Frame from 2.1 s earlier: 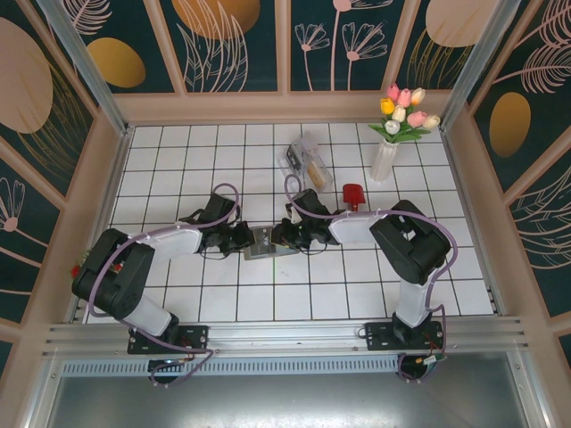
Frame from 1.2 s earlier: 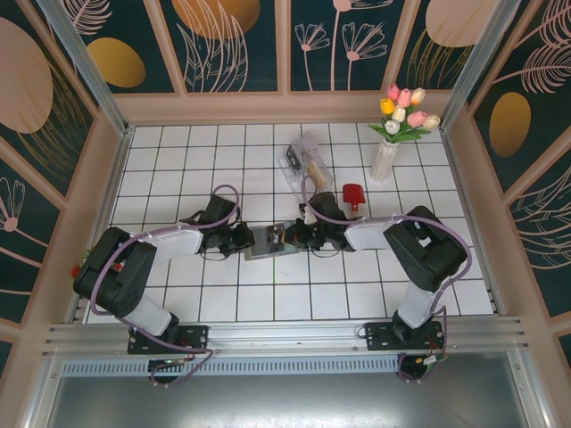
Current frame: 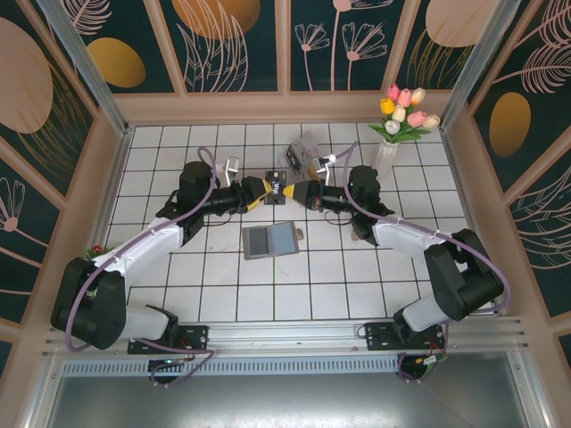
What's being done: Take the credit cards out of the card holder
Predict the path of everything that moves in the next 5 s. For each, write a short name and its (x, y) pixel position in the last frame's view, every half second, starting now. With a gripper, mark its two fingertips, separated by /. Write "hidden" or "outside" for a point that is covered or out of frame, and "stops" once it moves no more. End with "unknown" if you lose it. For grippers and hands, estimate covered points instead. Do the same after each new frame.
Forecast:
black VIP card: (276, 187) (274, 183) (269, 178) (275, 172) (283, 166) (289, 156) (289, 152) (293, 157) stops
robot's left gripper: (264, 196)/(270, 188) (269, 182)/(269, 182) (264, 176)/(264, 176) (260, 179)/(261, 175) (229, 206)/(245, 186) (219, 215)/(239, 196) (220, 218)/(240, 200) (223, 221)/(243, 203) stops
robot's right gripper: (285, 191)/(285, 191) (284, 183)/(284, 186) (275, 180)/(276, 184) (276, 182)/(276, 182) (294, 164)/(294, 164) (294, 161)/(295, 161) (291, 153)/(291, 153) (301, 154)/(301, 154) (299, 158)/(300, 158) stops

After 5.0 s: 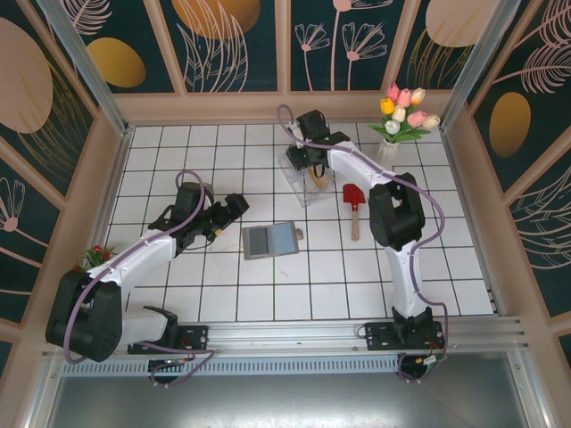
robot's left gripper: (226, 223)/(245, 206) (226, 223)/(245, 206) (225, 224)/(245, 207) (225, 224)/(245, 207) (225, 224)/(245, 207) (225, 224)/(245, 207) (225, 225)/(245, 208) (225, 225)/(245, 208) (225, 225)/(245, 208) (226, 228)/(244, 214) (239, 236)/(248, 228)
robot's right gripper: (296, 158)/(301, 157) (296, 151)/(303, 148) (289, 152)/(296, 151) (289, 151)/(295, 149) (292, 153)/(296, 152) (294, 152)/(296, 152) (293, 152)/(294, 151) (294, 148)/(296, 148) (293, 149)/(297, 148) (284, 168)/(295, 167) (275, 225)/(285, 226)

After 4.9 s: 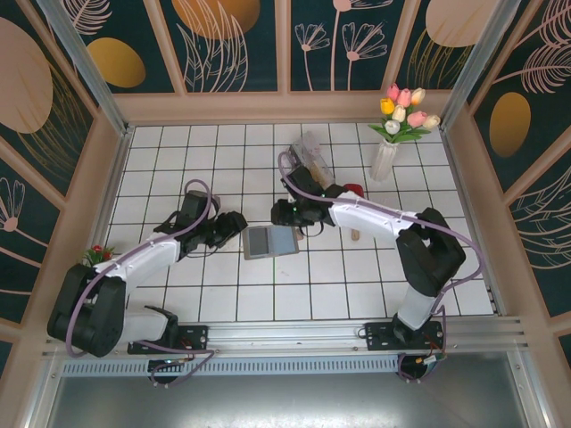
plain black card: (258, 242) (258, 242) (258, 242) (258, 242) (259, 241) (261, 239) (264, 238) (270, 237) (275, 238) (279, 239) (281, 239)
robot's left gripper: (235, 233)/(246, 225) (246, 243)/(254, 238) (247, 242)/(256, 236) (247, 242)/(258, 235) (250, 241)/(258, 236) (254, 239)/(260, 235) (258, 236)/(263, 232) (269, 231)/(274, 227) (274, 231)/(280, 226) (267, 238)/(270, 236) (266, 240)/(270, 237)
robot's right gripper: (275, 217)/(286, 218) (274, 231)/(284, 233) (278, 239)/(287, 240) (278, 239)/(287, 240) (278, 239)/(287, 240) (278, 239)/(286, 240) (277, 232)/(286, 233) (285, 221)/(294, 224) (289, 212)/(297, 216) (286, 226)/(290, 228) (286, 233)/(290, 234)

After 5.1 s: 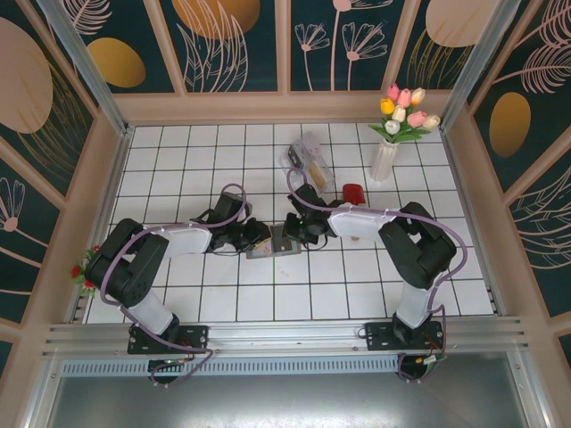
plain black card: (281, 239) (282, 239) (282, 239) (281, 239) (277, 239) (276, 239) (268, 234) (257, 226) (265, 196) (280, 171) (285, 164)
robot's left gripper: (266, 239)/(270, 236) (269, 242)/(273, 239) (272, 241)/(275, 239) (273, 240)/(274, 240) (268, 239)/(268, 239) (267, 241)/(269, 240) (269, 241)/(269, 241) (256, 236)/(256, 236) (258, 198)/(258, 198) (276, 172)/(276, 172) (277, 169)/(277, 169)
robot's right gripper: (286, 235)/(290, 236) (286, 236)/(290, 237) (286, 236)/(290, 238) (286, 236)/(289, 238) (287, 237)/(290, 238) (285, 238)/(288, 239) (284, 238)/(286, 239) (284, 236)/(287, 237) (282, 186)/(295, 191) (294, 168)/(300, 177) (293, 167)/(293, 170)

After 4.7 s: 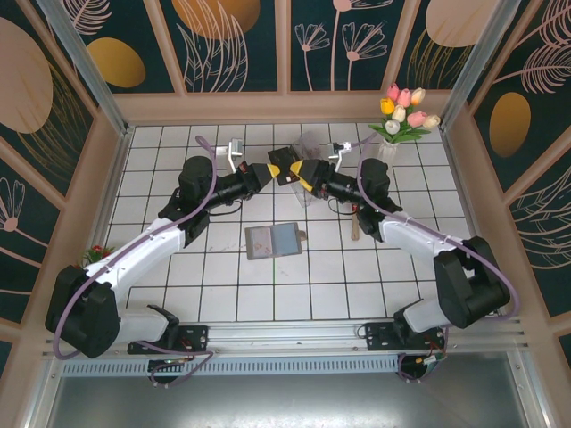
plain black card: (285, 165) (286, 164) (287, 162) (295, 151) (294, 151) (294, 155) (294, 157) (294, 158) (294, 159) hidden hidden
robot's left gripper: (277, 170)/(277, 170) (275, 170)/(276, 170) (237, 195)/(252, 176) (219, 211)/(240, 194) (220, 216)/(241, 199) (222, 221)/(243, 205) (221, 222)/(243, 206) (220, 221)/(242, 205) (220, 221)/(242, 205) (221, 220)/(242, 205) (229, 233)/(248, 221)
robot's right gripper: (292, 166)/(295, 173) (293, 168)/(293, 169) (295, 163)/(296, 164) (302, 152)/(303, 152) (296, 145)/(296, 145) (296, 153)/(296, 153) (297, 154)/(297, 154) (295, 157)/(296, 157) (294, 158)/(299, 156) (294, 149)/(307, 147) (281, 197)/(297, 199)

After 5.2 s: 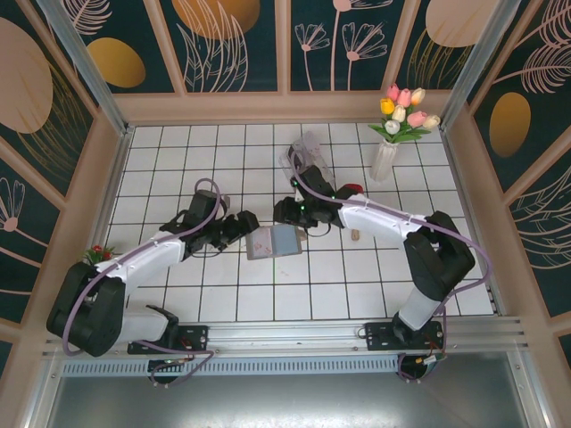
robot's left gripper: (238, 236)/(256, 225) (247, 241)/(258, 232) (249, 243)/(255, 239) (250, 242)/(253, 240) (249, 245)/(252, 243) (249, 245)/(252, 243) (249, 245)/(252, 244) (252, 240)/(253, 239) stops
robot's right gripper: (277, 216)/(289, 218) (269, 230)/(277, 232) (271, 238)/(276, 240) (270, 240)/(274, 241) (269, 241)/(272, 241) (270, 241)/(271, 241) (272, 238)/(272, 238) (273, 240)/(274, 240) (273, 240)/(274, 240) (278, 241)/(278, 241) (271, 239)/(278, 241)

